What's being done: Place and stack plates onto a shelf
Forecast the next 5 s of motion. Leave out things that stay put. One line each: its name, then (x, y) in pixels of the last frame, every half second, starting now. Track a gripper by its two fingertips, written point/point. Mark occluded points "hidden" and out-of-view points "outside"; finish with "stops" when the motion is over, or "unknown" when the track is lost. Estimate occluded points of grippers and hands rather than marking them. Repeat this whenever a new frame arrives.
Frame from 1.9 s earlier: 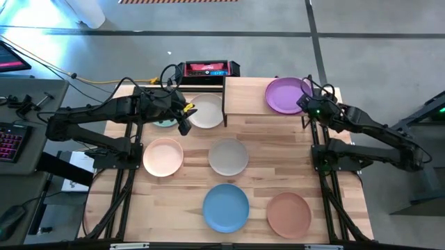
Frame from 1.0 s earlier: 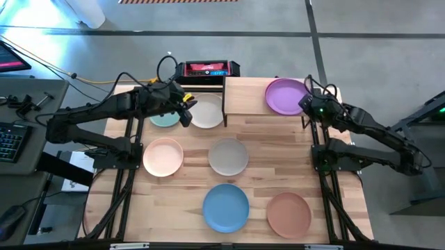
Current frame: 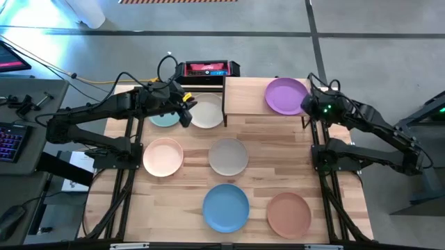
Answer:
robot's left gripper: (195, 99)/(197, 102) (191, 112)/(193, 115) (190, 132)/(191, 135) (190, 135)/(191, 139) (190, 135)/(191, 139) (190, 134)/(191, 137) stops
robot's right gripper: (300, 107)/(302, 109) (286, 124)/(287, 125) (269, 143)/(271, 143) (252, 168)/(254, 168) (245, 183)/(247, 182) (242, 187)/(244, 186) (241, 185)/(244, 182) (242, 187)/(245, 183) (242, 192)/(245, 188) (241, 193)/(244, 190) (241, 196)/(244, 193)

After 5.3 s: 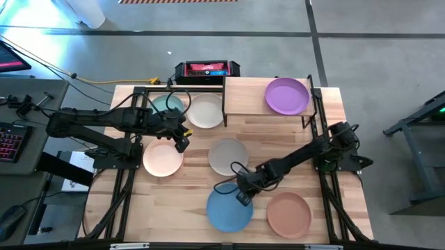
blue plate: (229, 208) (231, 203) (240, 182) (254, 151) (268, 121) (285, 96) (288, 84) (289, 89) (288, 93) stops
robot's right gripper: (244, 193)/(245, 193) (245, 189)/(246, 189) (251, 175)/(251, 175) (266, 146)/(266, 146) (287, 120)/(287, 120) (306, 99)/(306, 99) (307, 91)/(307, 91) (309, 101)/(309, 101) (308, 101)/(308, 101) (305, 99)/(305, 99) (308, 101)/(308, 101)

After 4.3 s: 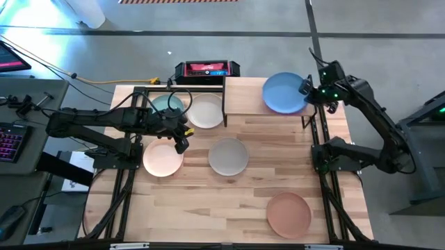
robot's right gripper: (304, 100)/(304, 100) (308, 102)/(308, 102) (307, 100)/(307, 100) (306, 99)/(306, 99) (307, 99)/(307, 99) (306, 99)/(306, 99) (307, 98)/(307, 98) (303, 96)/(310, 100) (299, 97)/(306, 99) (293, 117)/(298, 117) (287, 126)/(292, 125)

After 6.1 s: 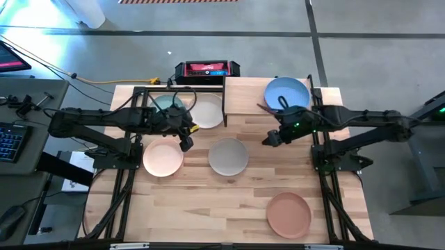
off-white plate: (206, 111) (206, 111) (206, 111) (206, 111) (205, 111) (204, 110) (203, 108) (202, 106) (196, 98) (190, 89) (196, 92)
robot's left gripper: (197, 125)/(198, 129) (203, 120)/(204, 124) (202, 120)/(202, 124) (200, 124)/(200, 127) (199, 126)/(199, 129) (199, 124)/(198, 127) (198, 124)/(197, 127) (197, 122)/(197, 123) (197, 117)/(197, 117) (188, 108)/(188, 108) (191, 116)/(191, 116)
robot's right gripper: (262, 143)/(268, 141) (251, 154)/(257, 151) (247, 161)/(253, 157) (246, 163)/(253, 160) (247, 166)/(254, 162) (248, 166)/(254, 162) (248, 166)/(254, 162) (248, 166)/(254, 162) (247, 166)/(254, 162) (245, 159)/(252, 155) (231, 154)/(235, 150)

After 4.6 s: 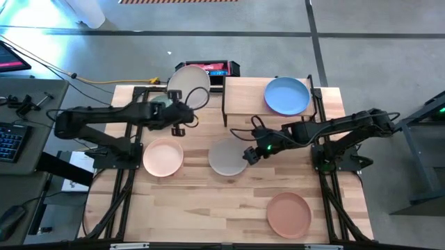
off-white plate: (188, 87) (198, 94) (206, 100) (212, 105) (215, 111) (217, 115) (216, 115) (216, 115) (218, 115) (221, 115) (247, 100)
robot's left gripper: (187, 108)/(187, 108) (193, 118)/(193, 118) (194, 122)/(194, 122) (199, 125)/(199, 125) (201, 131)/(201, 131) (201, 132)/(201, 132) (201, 132)/(201, 132) (201, 131)/(201, 131) (202, 132)/(200, 135) (201, 129)/(200, 134) (193, 121)/(193, 127)
robot's right gripper: (243, 158)/(250, 154) (230, 152)/(234, 148) (237, 133)/(238, 130) (242, 106)/(244, 100) (248, 97)/(256, 92) (237, 112)/(246, 106) (235, 114)/(243, 111) (239, 113)/(239, 112) (239, 112)/(239, 112) (244, 108)/(244, 108) (270, 96)/(270, 96)

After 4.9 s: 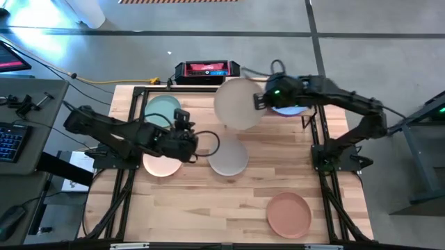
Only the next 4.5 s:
off-white plate: (240, 103) (273, 88) (280, 90) (282, 90) (284, 91) stops
robot's right gripper: (263, 99)/(263, 99) (297, 89)/(297, 89) (302, 95)/(302, 95) (302, 98)/(302, 98) (307, 102)/(307, 102) stops

